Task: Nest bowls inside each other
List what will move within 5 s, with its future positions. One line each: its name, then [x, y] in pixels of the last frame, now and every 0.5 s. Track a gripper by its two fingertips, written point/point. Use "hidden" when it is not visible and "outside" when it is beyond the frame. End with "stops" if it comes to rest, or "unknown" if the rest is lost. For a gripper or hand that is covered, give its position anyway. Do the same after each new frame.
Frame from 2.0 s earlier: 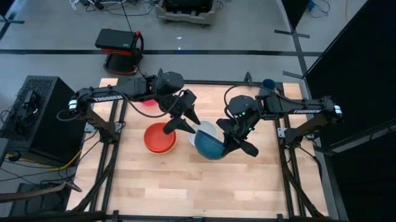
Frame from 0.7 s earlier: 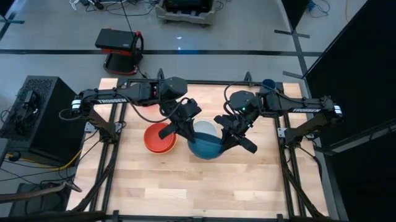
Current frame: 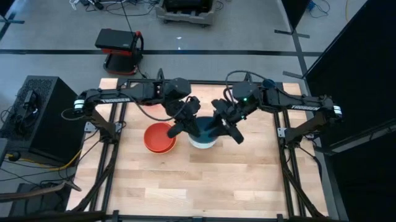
teal bowl: [202, 129] [183, 120] [170, 107] [162, 115] [157, 123] [159, 129] [160, 132] [160, 134] [160, 133] [160, 131] [158, 128]
robot's left gripper: [198, 136]/[198, 137] [187, 129]/[187, 129] [171, 116]/[171, 116] [165, 121]/[165, 121] [162, 134]/[162, 134] [163, 139]/[163, 139] [164, 142]/[164, 142] [166, 143]/[166, 144] [165, 143]/[165, 143] [164, 140]/[164, 140] [162, 138]/[162, 138]
robot's right gripper: [208, 136]/[206, 130] [207, 128]/[203, 120] [207, 126]/[204, 118] [207, 122]/[204, 115] [206, 121]/[204, 113] [206, 117]/[204, 110] [206, 117]/[204, 109] [206, 113]/[204, 106] [206, 112]/[204, 105] stops

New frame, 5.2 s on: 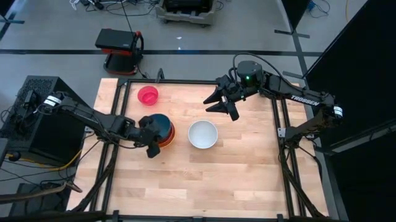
robot's left gripper: [162, 138]/[162, 138] [165, 142]/[165, 142] [167, 145]/[167, 145] [166, 140]/[167, 143] [160, 127]/[163, 133] [153, 124]/[156, 128] [150, 125]/[153, 129] stops
robot's right gripper: [206, 110]/[204, 103] [206, 110]/[204, 103] [206, 110]/[205, 104] [207, 111]/[205, 104] [209, 113]/[208, 106] [209, 118]/[210, 110] [212, 123]/[213, 115] [211, 124]/[213, 116] [209, 125]/[211, 118] [208, 126]/[210, 120] [210, 128]/[211, 123]

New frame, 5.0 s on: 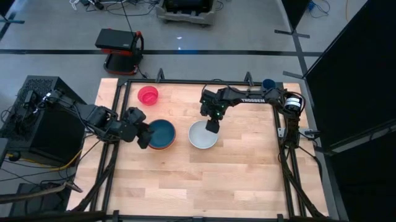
white bowl: [203, 134] [208, 138] [207, 138] [194, 110] [192, 107] [189, 104] [188, 102] [189, 103] [191, 103] [191, 106] [188, 113]
robot's left gripper: [151, 127]/[154, 131] [151, 127]/[154, 131] [152, 127]/[155, 131] [156, 119]/[159, 122] [161, 111]/[165, 113] [171, 105]/[178, 110] [175, 101]/[183, 105] [177, 102]/[180, 103] [178, 103]/[178, 103] stops
robot's right gripper: [210, 128]/[211, 123] [211, 130]/[211, 128] [209, 128]/[209, 128] [197, 106]/[197, 106] [194, 91]/[194, 91] [194, 90]/[194, 90] [194, 90]/[194, 90] [193, 91]/[193, 91] [193, 92]/[193, 92] [190, 93]/[191, 91] [185, 96]/[189, 89]

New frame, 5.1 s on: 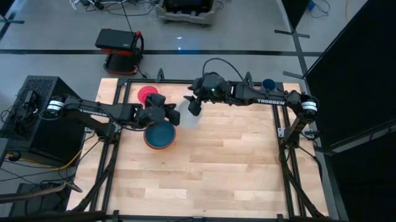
robot's left gripper: [176, 105]/[176, 105] [171, 105]/[171, 105] [171, 110]/[173, 111] [178, 116]/[181, 123] [181, 120]/[183, 129] [183, 123]/[184, 131] [186, 128]/[186, 128] [187, 129]/[187, 129] [187, 128]/[187, 132] [186, 129]/[186, 133] [187, 129]/[187, 129]
robot's right gripper: [184, 96]/[188, 89] [184, 94]/[188, 86] [185, 91]/[190, 83] [188, 89]/[192, 81] [189, 87]/[194, 80] stops

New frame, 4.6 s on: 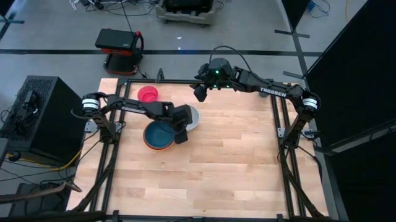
white bowl: [185, 118] [184, 115] [181, 110] [166, 106] [161, 113] [159, 122] [159, 127] [159, 130] [158, 132] [157, 135] [157, 136]
robot's left gripper: [185, 129]/[186, 133] [188, 127]/[188, 127] [181, 121]/[181, 121] [172, 117]/[172, 117] [162, 124]/[162, 124] [162, 138]/[162, 138] [161, 144]/[161, 144] [158, 146]/[158, 146] [156, 146]/[156, 146] [158, 149]/[158, 152] [161, 149]/[162, 152]

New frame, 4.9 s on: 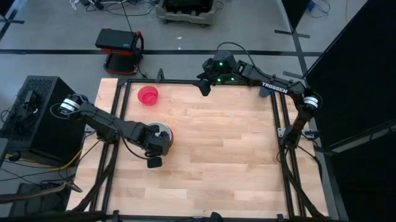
robot's left gripper: [161, 149]/[161, 152] [162, 148]/[163, 152] [162, 147]/[163, 152] [162, 149]/[162, 150] [157, 128]/[159, 133] [150, 106]/[155, 114] [150, 106]/[155, 111] [146, 100]/[152, 106] [146, 101]/[151, 108] [147, 104]/[150, 109] [150, 98]/[151, 99]

